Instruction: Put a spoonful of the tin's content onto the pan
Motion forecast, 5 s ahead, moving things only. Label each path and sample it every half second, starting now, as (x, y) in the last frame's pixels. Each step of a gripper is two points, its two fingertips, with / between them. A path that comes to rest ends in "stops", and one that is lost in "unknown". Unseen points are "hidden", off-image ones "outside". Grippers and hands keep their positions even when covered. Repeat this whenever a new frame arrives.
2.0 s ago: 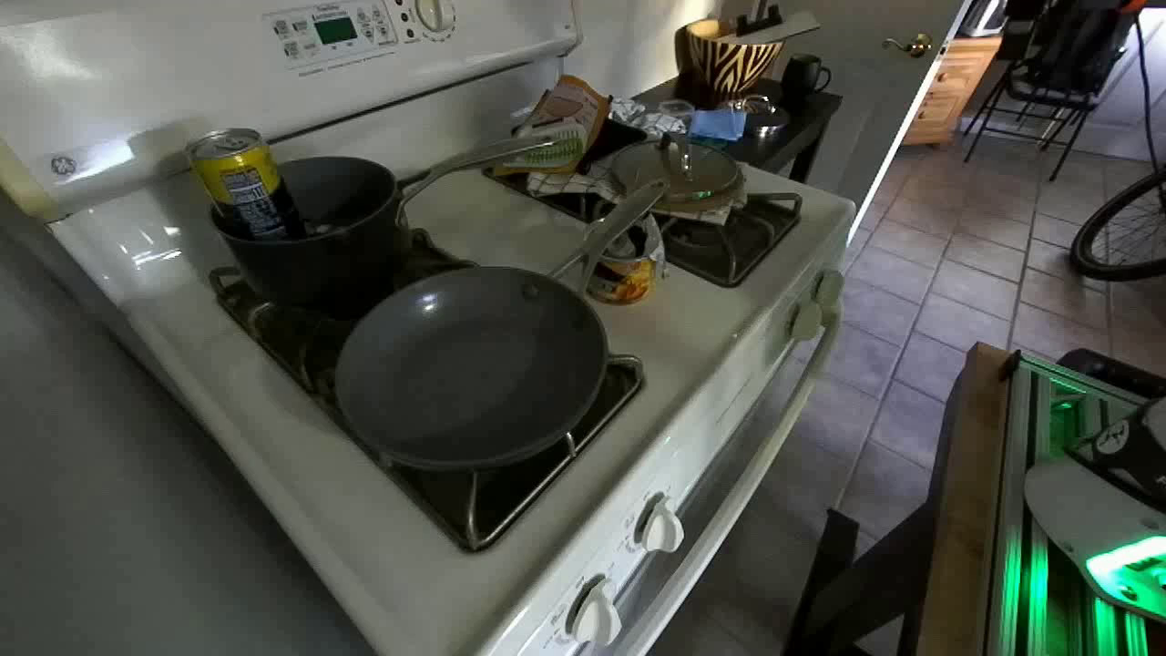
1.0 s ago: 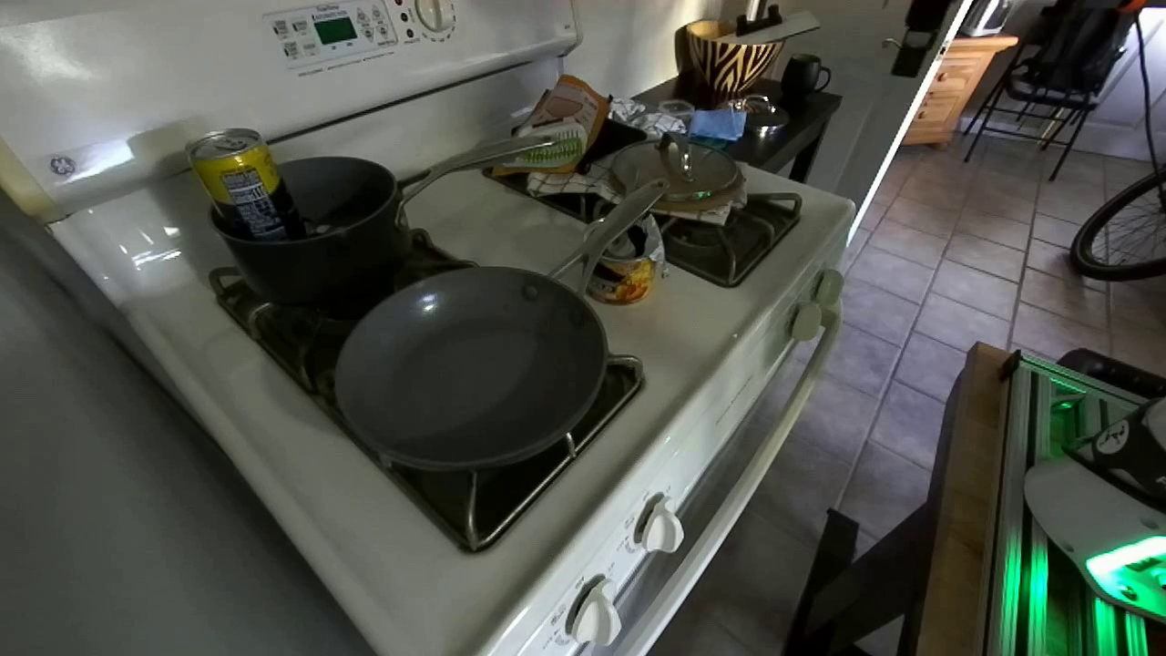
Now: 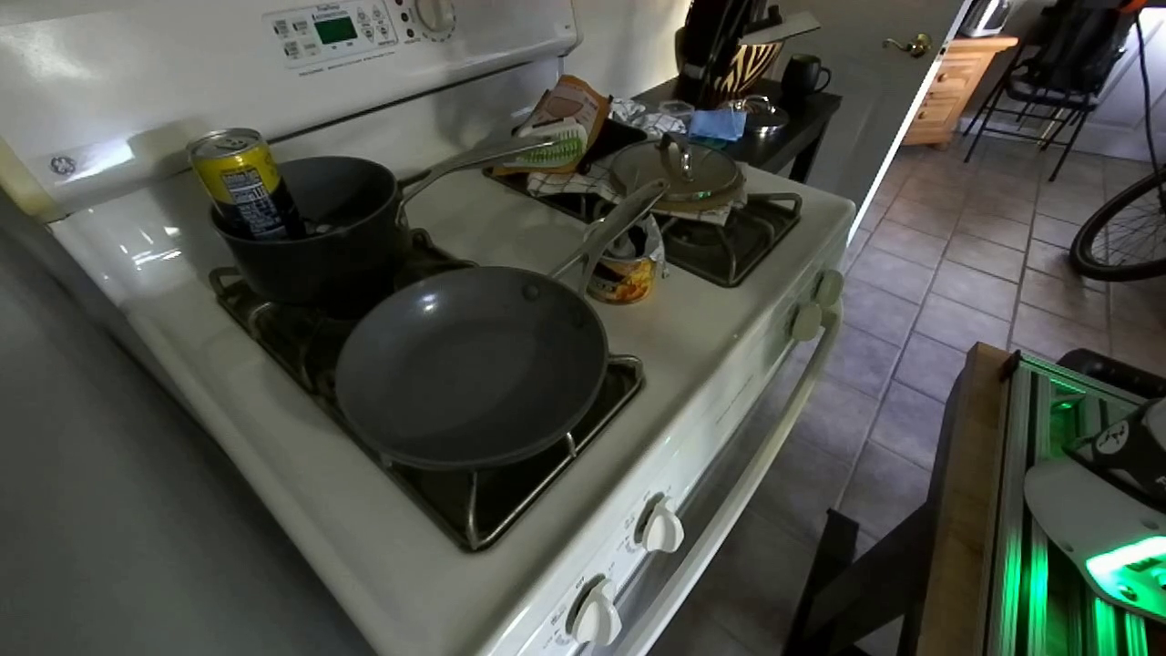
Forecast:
open food tin: (623, 264) (623, 264) (623, 264) (623, 264) (616, 262) (599, 257) (583, 252) (567, 243) (556, 244) stops
metal spoon: (616, 222) (616, 222) (616, 222) (616, 222) (613, 221) (607, 219) (600, 216) (593, 210) (579, 208) (562, 206) (562, 204)
dark saucepan: (321, 230) (321, 230) (321, 230) (321, 230) (321, 230) (321, 230) (321, 230) (321, 230) (308, 230) (287, 233) (285, 234)
yellow and black drink can: (250, 195) (250, 195) (250, 195) (250, 195) (250, 195) (250, 195) (250, 195) (250, 195) (237, 197) (213, 200) (210, 200)
gripper: (713, 74)/(688, 101) (633, 130)/(600, 153) (594, 173)/(562, 201) (617, 187)/(592, 223) (625, 178)/(605, 221) (616, 181)/(598, 228) (604, 167)/(584, 218) (594, 149)/(569, 201) (573, 151)/(551, 204) (553, 159)/(536, 213) (572, 101)/(548, 148)

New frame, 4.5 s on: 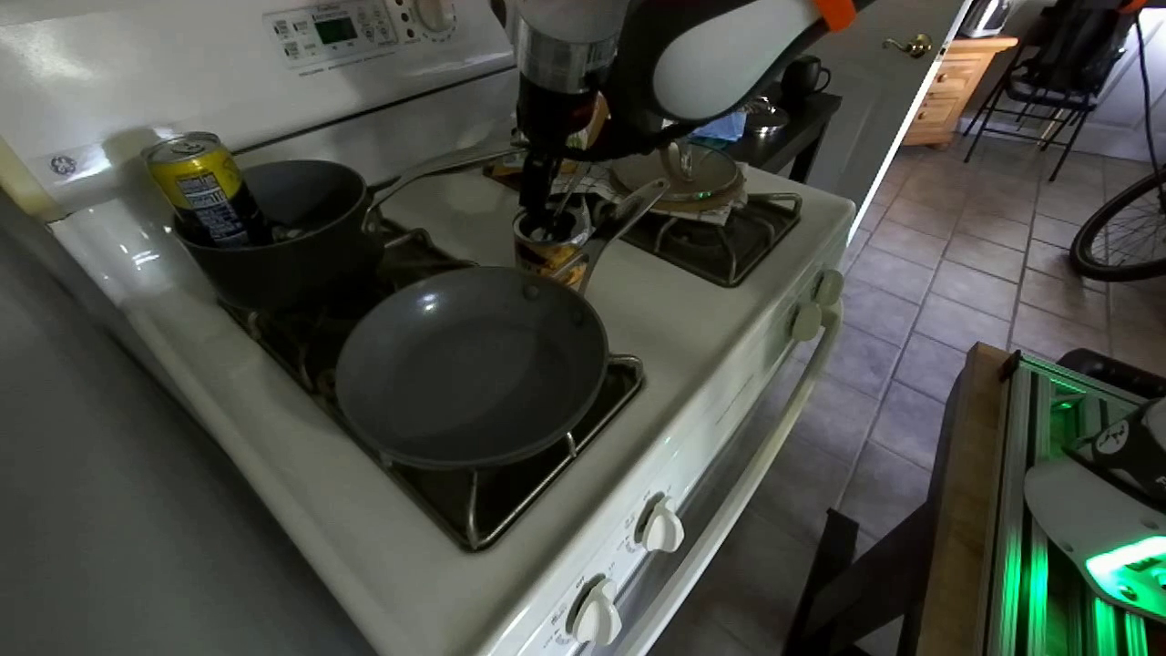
gripper: (552, 158)/(536, 212) (574, 97)/(550, 143) (604, 90)/(571, 108) (630, 90)/(600, 85) (661, 104)/(639, 89) (638, 105)/(619, 83) (593, 137)/(571, 111) (576, 168)/(554, 149) (570, 177)/(555, 165) (578, 187)/(563, 176) (570, 188)/(563, 182)

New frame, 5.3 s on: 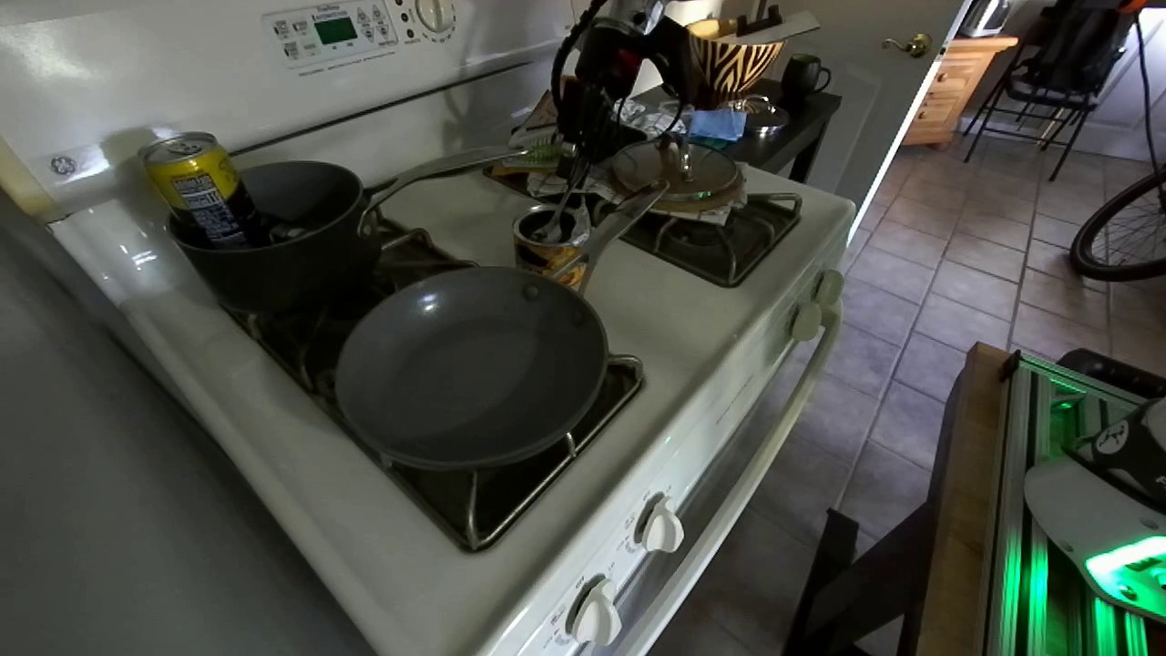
open food tin: (552, 248) (552, 248) (553, 248) (555, 248) (556, 248) (556, 248) (556, 248) (556, 248) (556, 248) (556, 248) (575, 244)
green and white scrub brush: (539, 151) (539, 151) (537, 151) (535, 151) (533, 151) (531, 152) (528, 153) (524, 154) (520, 156) (515, 169) (486, 196)
gripper: (576, 190)/(567, 182) (580, 189)/(573, 183) (579, 179)/(575, 175) (573, 171)/(570, 167) (566, 142)/(563, 139) (564, 138)/(560, 135) (563, 146)/(549, 134) (562, 169)/(544, 152) (550, 178)/(538, 166) (545, 182)/(535, 172) (535, 178)/(533, 176)

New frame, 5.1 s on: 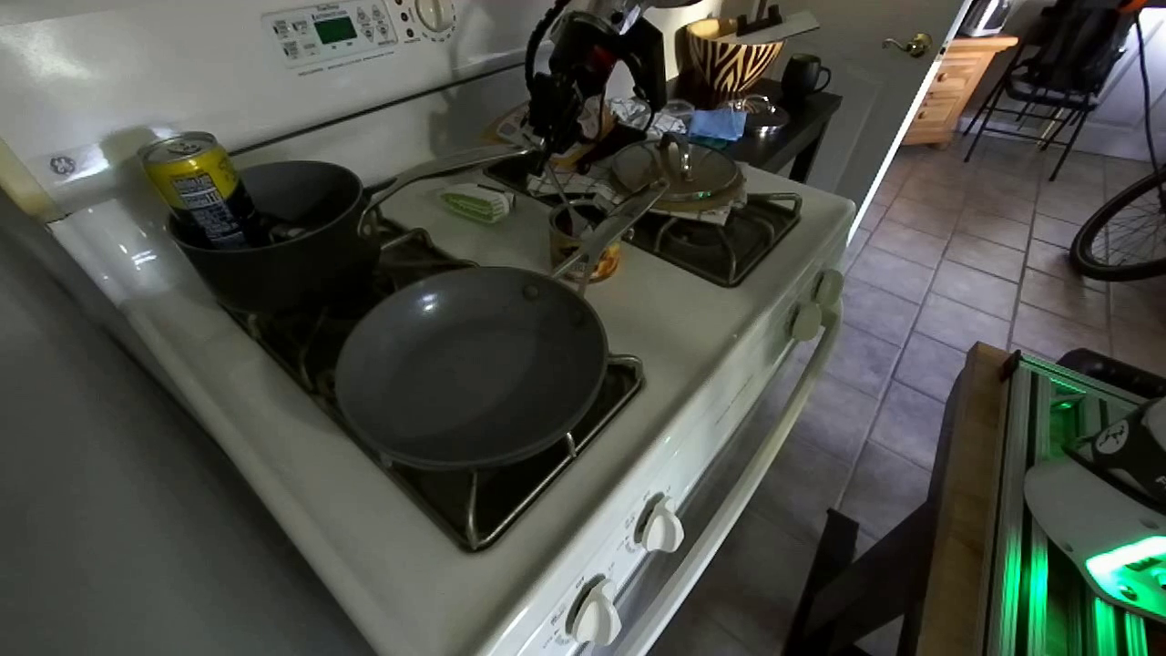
open food tin: (583, 242) (581, 242) (541, 215) (541, 212) (547, 222) (547, 223) (547, 224) (545, 222) (540, 214) (534, 206) (531, 200)
metal spoon: (561, 191) (554, 186) (527, 159) (521, 146) (543, 97) (539, 112) (535, 128) (531, 141) stops
gripper: (535, 178)/(533, 176) (525, 160)/(523, 158) (500, 124)/(499, 123) (491, 106)/(490, 106) (511, 38)/(512, 37) (506, 27)/(507, 26) (494, 49)/(495, 49) (498, 87)/(499, 88) (484, 80)/(485, 82) (487, 98)/(488, 100) (497, 105)/(498, 107)

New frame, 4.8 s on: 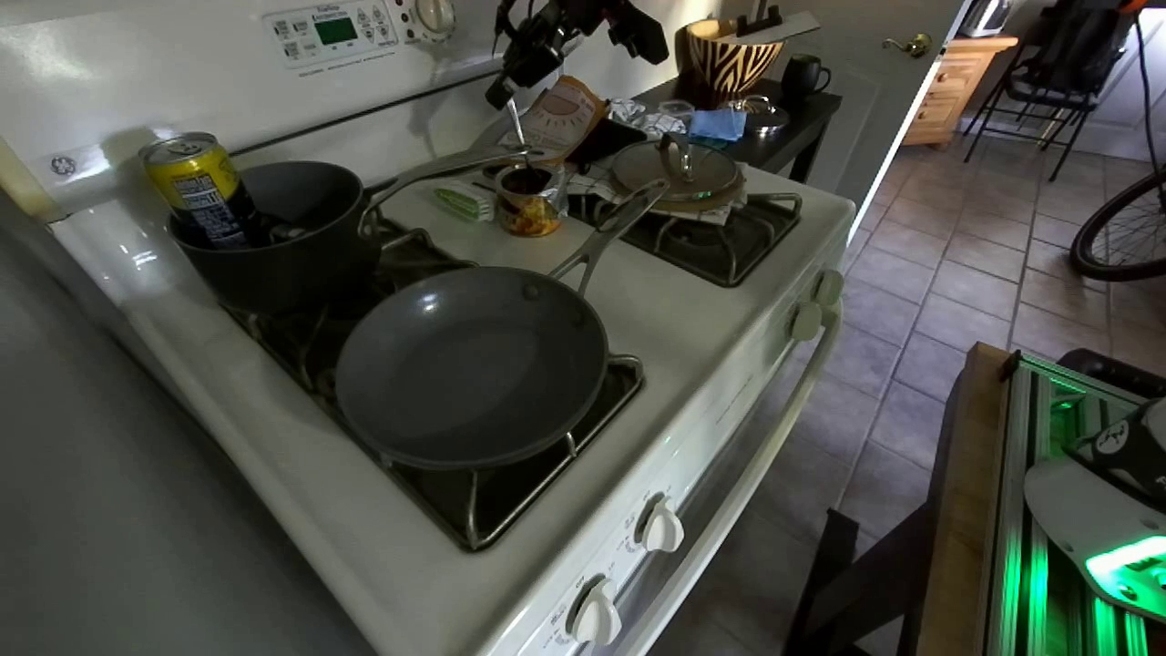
metal spoon: (521, 144) (528, 149) (533, 155) (525, 162) (515, 161) (510, 159) (522, 159) (533, 154) (530, 130) (521, 99) (508, 63)
spoonful of brown beans: hidden hidden hidden hidden hidden hidden (523, 191) (530, 188) (528, 164) (520, 132) (507, 97)
gripper: (493, 106)/(494, 108) (506, 106)/(506, 107) (514, 118)/(513, 118) (510, 126)/(508, 125) (502, 116)/(500, 114) (499, 117)/(497, 114) (508, 119)/(507, 116) (520, 114)/(519, 111) (519, 99)/(518, 96) (509, 66)/(509, 62) (489, 18)/(489, 14)

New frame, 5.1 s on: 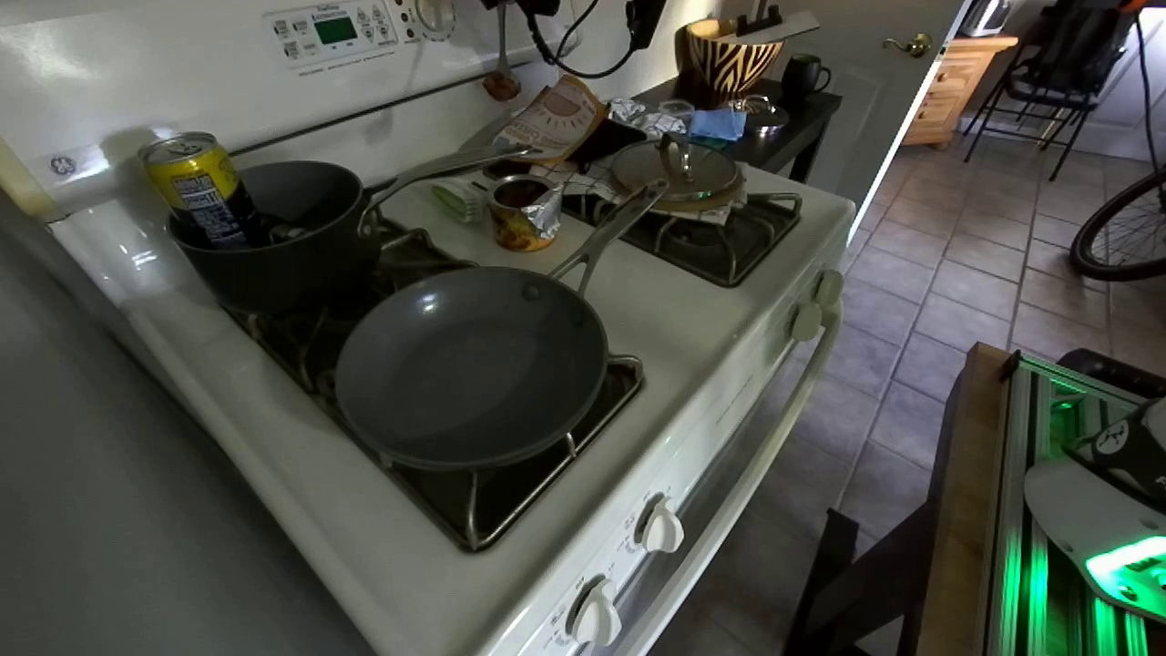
metal spoon: (503, 51) (471, 47) (461, 79) (461, 104) (464, 118) (456, 166) (437, 235) (404, 233) (411, 177) (465, 104) (485, 51)
spoonful of brown beans: (501, 86) (476, 87) (474, 122) (479, 149) (483, 165) (479, 220) (465, 296) (457, 358) (455, 377) stops
gripper: (481, 5)/(480, 0) outside (412, 21)/(412, 14) (400, 48)/(399, 41) (404, 54)/(403, 48) (404, 106)/(403, 101) (379, 178)/(378, 176) (348, 182)/(349, 182) (328, 82)/(330, 81) (445, 24)/(445, 21) outside

